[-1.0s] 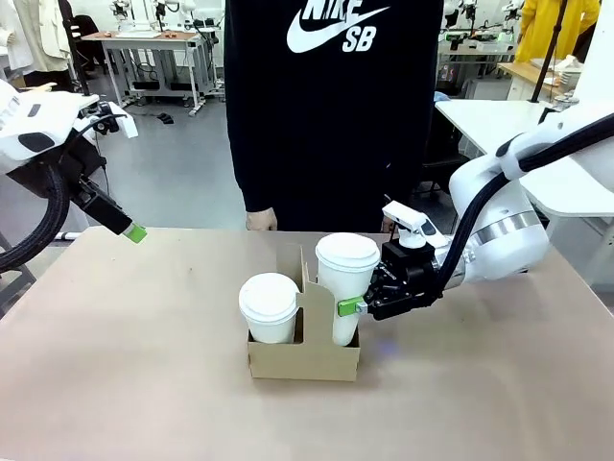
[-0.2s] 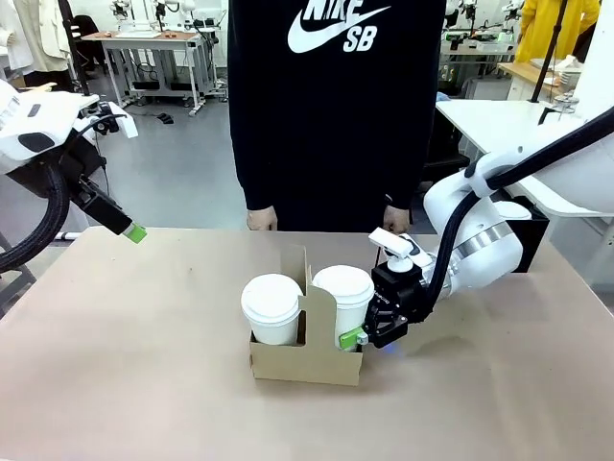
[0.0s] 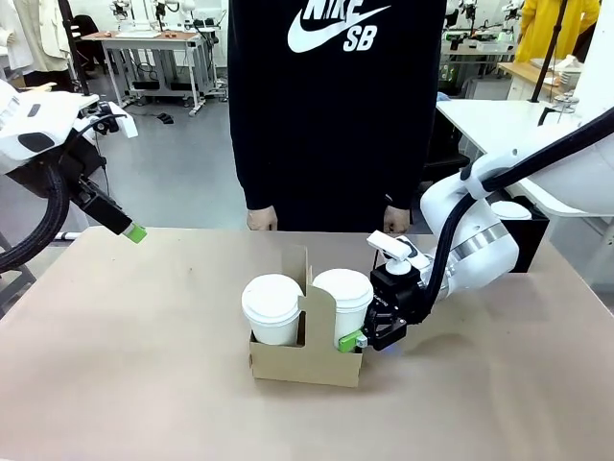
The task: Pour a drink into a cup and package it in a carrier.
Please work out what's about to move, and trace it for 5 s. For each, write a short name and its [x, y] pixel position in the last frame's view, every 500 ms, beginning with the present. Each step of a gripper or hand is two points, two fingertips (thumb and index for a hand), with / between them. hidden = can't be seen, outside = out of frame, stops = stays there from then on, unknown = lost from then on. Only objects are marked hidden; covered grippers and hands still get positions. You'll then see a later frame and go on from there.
white lidded paper cup: [341, 319] [340, 324] [340, 324] [340, 324] [340, 324] [340, 324] [340, 324] [340, 324] [340, 325] [331, 242] [408, 161]
white lidded paper cup: [274, 321] [277, 318] [277, 318] [277, 318] [277, 318] [277, 318] [277, 318] [277, 318] [275, 320] [287, 246] [397, 169]
brown cardboard cup carrier: [306, 329] [306, 329] [306, 329] [306, 329] [306, 329] [306, 329] [306, 329] [306, 329] [306, 329] [306, 256] [400, 169]
hand on the left: [274, 231]/[266, 235] [274, 231]/[266, 235] [274, 231]/[266, 235] [275, 231]/[267, 235] [277, 231]/[268, 235] [279, 232]/[271, 236] [284, 229]/[275, 235] [298, 213]/[286, 228] [313, 279]/[298, 293] [322, 196]/[315, 203] [419, 123]/[413, 132]
hand on the right: [386, 231]/[394, 233] [386, 231]/[394, 234] [386, 231]/[394, 234] [386, 231]/[395, 234] [387, 231]/[396, 233] [389, 232]/[397, 234] [391, 232]/[398, 234] [392, 232]/[400, 235] [398, 224]/[396, 230] outside outside
robot's right gripper: [311, 317]/[339, 344] [315, 312]/[346, 344] [336, 296]/[365, 329] [421, 273]/[434, 306] [516, 241]/[507, 256] [524, 245]/[512, 257] stops

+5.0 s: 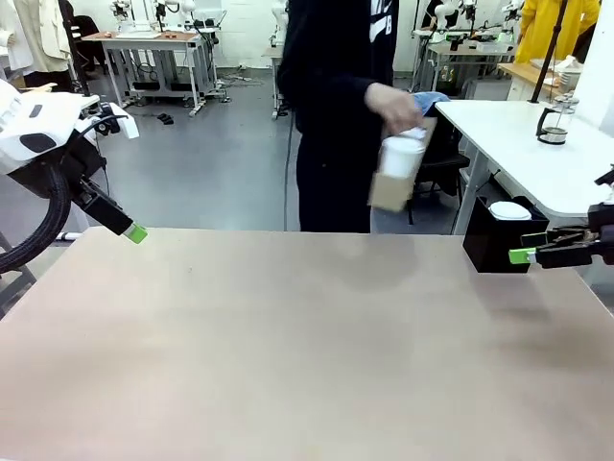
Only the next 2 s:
white lidded paper cup: [408, 161] [529, 122] [548, 122] [568, 121] [583, 121]
white lidded paper cup: [397, 169] [494, 117] [520, 119] [545, 121] [566, 123]
brown cardboard cup carrier: [400, 169] [508, 127] [533, 126] [557, 126] [577, 126]
hand on the left: [419, 123]/[413, 132] [529, 82]/[525, 88] [548, 87]/[544, 95] [568, 93]/[564, 101] [584, 97]/[579, 107]

